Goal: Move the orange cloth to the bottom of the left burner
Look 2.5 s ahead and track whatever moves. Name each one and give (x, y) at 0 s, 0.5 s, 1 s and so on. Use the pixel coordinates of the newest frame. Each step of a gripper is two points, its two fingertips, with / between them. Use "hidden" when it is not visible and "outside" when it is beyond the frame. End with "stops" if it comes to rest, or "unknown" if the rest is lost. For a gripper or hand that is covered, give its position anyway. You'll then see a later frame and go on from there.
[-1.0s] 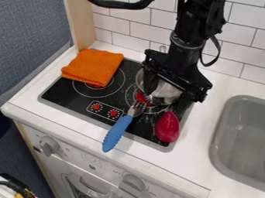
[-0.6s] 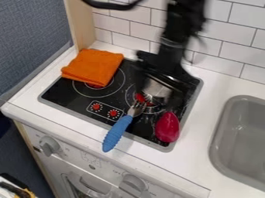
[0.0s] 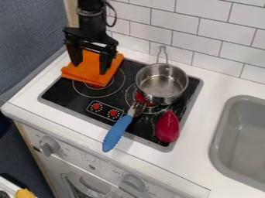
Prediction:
orange cloth: (93, 67) (93, 67) (94, 67) (92, 71) (81, 95) (72, 111)
black robot gripper: (76, 66)/(103, 74) (78, 61)/(100, 68) (84, 60)/(104, 68) (85, 66)/(105, 73) (74, 88)/(93, 97) (65, 101)/(85, 113)

